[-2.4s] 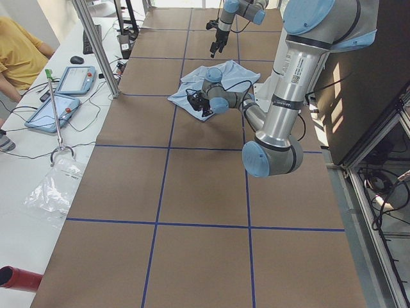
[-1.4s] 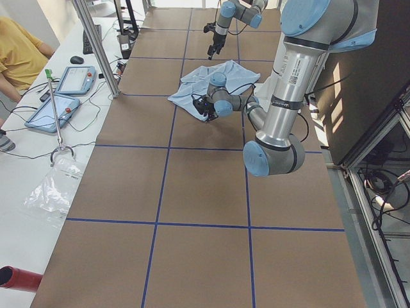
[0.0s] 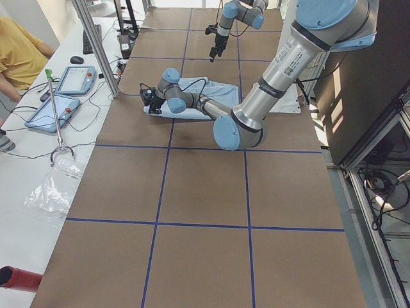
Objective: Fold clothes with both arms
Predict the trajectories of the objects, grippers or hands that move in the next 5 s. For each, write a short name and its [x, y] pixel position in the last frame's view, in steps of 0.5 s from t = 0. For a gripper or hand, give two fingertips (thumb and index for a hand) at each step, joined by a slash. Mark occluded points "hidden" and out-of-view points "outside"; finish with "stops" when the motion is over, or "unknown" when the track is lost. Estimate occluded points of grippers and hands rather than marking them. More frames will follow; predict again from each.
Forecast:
robot's left gripper: [150, 113]/[150, 112] [158, 106]/[156, 101] [161, 108]/[160, 102] [161, 111]/[160, 105] [162, 111]/[161, 105] [162, 111]/[161, 105] [162, 109]/[161, 103] [162, 108]/[161, 102] [165, 109]/[164, 103] [167, 113]/[166, 106] [167, 113]/[166, 107]
robot's right gripper: [212, 63]/[219, 58] [219, 74]/[225, 68] [231, 86]/[230, 78] [233, 89]/[227, 81] [232, 90]/[225, 82] [228, 89]/[221, 80] [227, 76]/[221, 68] [229, 73]/[223, 64] [222, 82]/[217, 73] [216, 87]/[211, 77] [210, 82]/[206, 73]

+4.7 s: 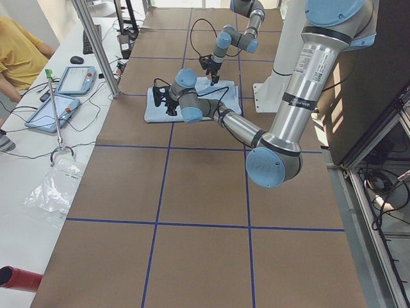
robot's left gripper: [167, 113]/[166, 106] [167, 113]/[166, 106] [167, 112]/[166, 106] [167, 112]/[166, 106] [168, 113]/[166, 106] [168, 113]/[167, 106] [167, 112]/[166, 106] [167, 112]/[166, 106] [167, 113]/[166, 106] [168, 113]/[167, 106] [187, 104]/[184, 98]
robot's right gripper: [212, 86]/[207, 76] [212, 76]/[208, 67] [216, 71]/[212, 63] [223, 80]/[225, 72] [228, 84]/[236, 80] [229, 85]/[239, 82] [229, 88]/[239, 85] [230, 89]/[239, 87] [234, 88]/[234, 88] stops

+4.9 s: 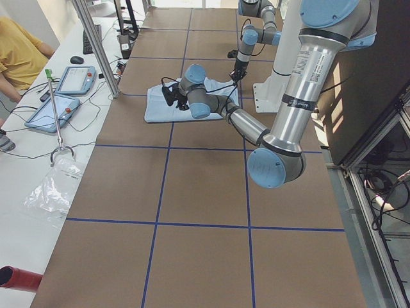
light blue shirt: [192, 100] [192, 100] [192, 100] [192, 100] [192, 100] [192, 100] [190, 100] [188, 100] [186, 99] [182, 100] [177, 100]
robot's left gripper: [178, 107]/[175, 101] [214, 102]/[209, 97] [235, 113]/[228, 108] [241, 116]/[234, 111] [244, 116]/[238, 112] [243, 114]/[239, 112] [239, 112]/[239, 112] [233, 101]/[233, 101] [217, 87]/[217, 87] [204, 82]/[204, 82] [189, 84]/[189, 84]
robot's right gripper: [234, 86]/[234, 86] [235, 85]/[235, 85] [235, 85]/[235, 85] [235, 85]/[235, 85] [235, 85]/[235, 85] [235, 85]/[235, 85] [235, 85]/[235, 85] [232, 81]/[232, 81] [219, 71]/[219, 71] [207, 67]/[207, 67] [190, 68]/[190, 68]

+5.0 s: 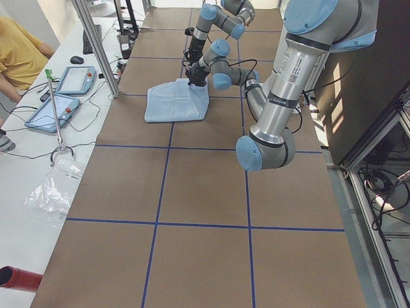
light blue shirt: [177, 100] [174, 100] [171, 100] stops
robot's left gripper: [189, 84]/[189, 84] [168, 89]/[168, 89] [155, 98]/[155, 98] [147, 104]/[147, 104] [144, 109]/[144, 109] [143, 113]/[143, 112] [141, 115]/[138, 111] [133, 119]/[131, 114] [136, 132]/[137, 126] [139, 156]/[143, 148] [143, 177]/[151, 166]
robot's right gripper: [190, 68]/[190, 68] [170, 73]/[170, 73] [161, 77]/[161, 77] [158, 81]/[158, 81] [155, 83]/[155, 83] [151, 85]/[154, 84] [143, 80]/[155, 78] [148, 68]/[158, 66] [156, 50]/[163, 45] [171, 27]/[173, 23] [183, 17]/[184, 13]

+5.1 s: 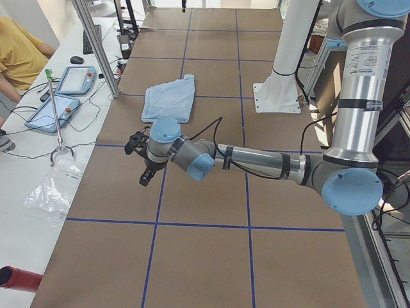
robot's left gripper: [146, 181]/[155, 169] [158, 195]/[169, 176] [172, 194]/[182, 175] stops
robot's right gripper: [184, 14]/[185, 10] [193, 6]/[193, 1] [204, 5]/outside [206, 6]/[206, 0] stops

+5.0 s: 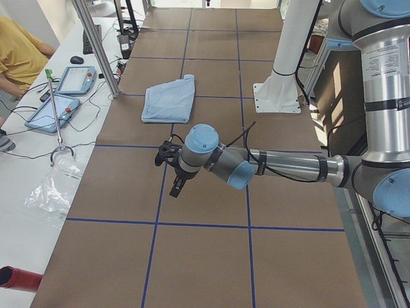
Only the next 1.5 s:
person's hand: [24, 92]/[20, 99] [33, 83]/[31, 90] [42, 73]/[42, 81] [49, 66]/[51, 74]

